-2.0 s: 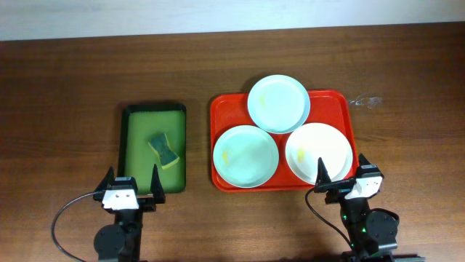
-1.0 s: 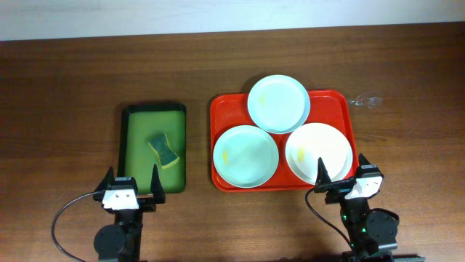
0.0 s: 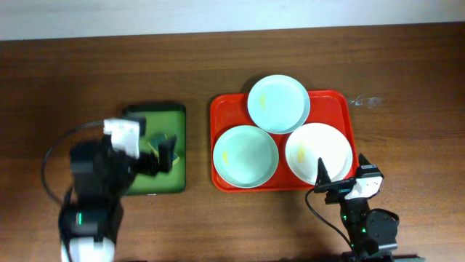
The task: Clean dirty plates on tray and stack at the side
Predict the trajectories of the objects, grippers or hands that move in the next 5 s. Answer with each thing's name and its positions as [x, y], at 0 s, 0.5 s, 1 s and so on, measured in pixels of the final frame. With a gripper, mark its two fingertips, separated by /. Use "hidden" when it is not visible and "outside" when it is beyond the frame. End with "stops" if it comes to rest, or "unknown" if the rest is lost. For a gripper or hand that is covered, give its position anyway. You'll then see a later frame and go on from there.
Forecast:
green and yellow sponge: [164, 151] [164, 151] [163, 152] [160, 154] [196, 154] [246, 153] [246, 153] [246, 153] [239, 154] [221, 150] [199, 137]
pale green plate: [246, 156] [246, 156] [246, 156] [246, 156] [246, 156] [246, 156] [246, 156] [246, 156] [246, 157] [244, 156] [238, 149]
robot's left gripper: [135, 126]/[173, 134] [145, 158]/[173, 141] [155, 157]/[168, 149] [152, 129]/[152, 129] [211, 140]/[211, 140] [210, 136]/[242, 134] [181, 123]/[203, 120] [207, 134]/[218, 134] [245, 153]/[248, 153] [234, 148]/[234, 148] [215, 140]/[215, 140]
robot's right gripper: [322, 159]/[359, 155] [322, 159]/[359, 155] [322, 159]/[359, 155] [322, 159]/[359, 155] [324, 154]/[362, 150] [294, 127]/[324, 118] [268, 142]/[280, 138] [275, 151]/[277, 151] [273, 150]/[274, 150] stops

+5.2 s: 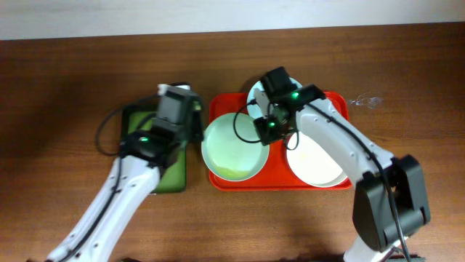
green and yellow sponge: [190, 132] [150, 134] [150, 134] [150, 134] [150, 134] [166, 120] [226, 128] [225, 137] [203, 133] [144, 123] [141, 124]
pale green plate: [235, 146] [245, 118] [289, 95] [345, 95] [388, 116] [388, 116] [388, 116] [388, 116] [388, 116] [388, 116] hidden
light blue plate: [278, 104] [278, 104] [278, 104] [278, 104] [278, 104] [254, 133] [242, 140] [242, 140] [250, 129] [270, 101] [354, 111]
robot's left gripper: [191, 119]/[191, 119] [143, 126]/[143, 126] [143, 126]/[143, 126] [144, 128]/[144, 128] [144, 126]/[144, 126] [160, 117]/[160, 117] [242, 130]/[242, 130] [244, 131]/[244, 131] [190, 111]/[190, 111] [134, 115]/[134, 115] [134, 117]/[134, 117]
robot's right gripper: [264, 134]/[264, 134] [280, 91]/[280, 91] [279, 91]/[279, 91] [412, 131]/[415, 133] [294, 100]/[316, 88] [280, 126]/[280, 126] [268, 131]/[268, 131] [267, 131]/[268, 131] [275, 117]/[275, 117] [278, 76]/[278, 76] [416, 110]/[416, 111]

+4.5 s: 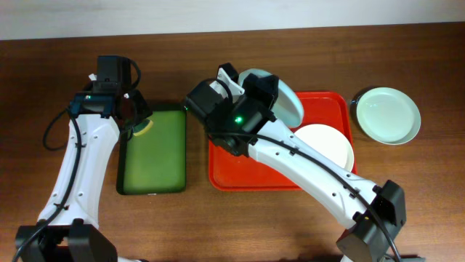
green and yellow sponge: [140, 122] [141, 124] [141, 124] [141, 124] [143, 130] [150, 135] [172, 129] [209, 128] [231, 132] [200, 136] [154, 144]
light blue plate: [271, 99] [360, 112] [389, 116] stops
white plate: [320, 155] [320, 155] [320, 155] [316, 155] [293, 148] [267, 139] [250, 137] [247, 142] [246, 146] [254, 138] [284, 111]
robot's left gripper: [134, 115]/[134, 115] [134, 117]/[134, 117] [134, 117]/[134, 117] [134, 117]/[134, 117] [134, 118]/[134, 118] [157, 149]/[157, 149] [155, 126]/[155, 126] [248, 134]/[248, 134] [240, 136]/[240, 136] [202, 115]/[202, 115] [152, 144]/[152, 144]
robot's right gripper: [275, 79]/[275, 79] [421, 115]/[421, 115] [308, 129]/[336, 117] [325, 150]/[347, 140] [320, 157]/[324, 157] [292, 137]/[292, 137] [277, 135]/[277, 135] [274, 139]/[274, 139] [273, 139]/[274, 139] [275, 139]/[275, 139] [290, 89]/[290, 89]

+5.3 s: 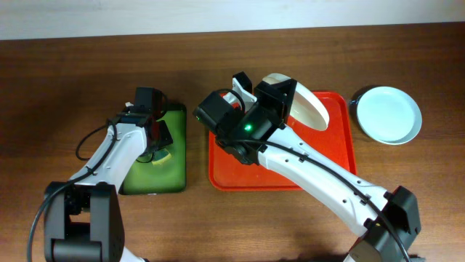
white plate: [296, 102] [395, 108] [389, 112] stops
robot's left gripper: [152, 144]/[157, 143] [134, 137]/[167, 124] [134, 137]/[167, 124] [134, 137]/[167, 124] [134, 136]/[167, 122] [134, 136]/[167, 122] [131, 135]/[165, 124] [128, 166]/[167, 169] [114, 168]/[154, 166] stops
robot's right gripper: [294, 82]/[294, 82] [425, 123]/[425, 123] [408, 103]/[423, 116] [310, 133]/[351, 125] [315, 153]/[352, 144] [326, 158]/[363, 155] stops

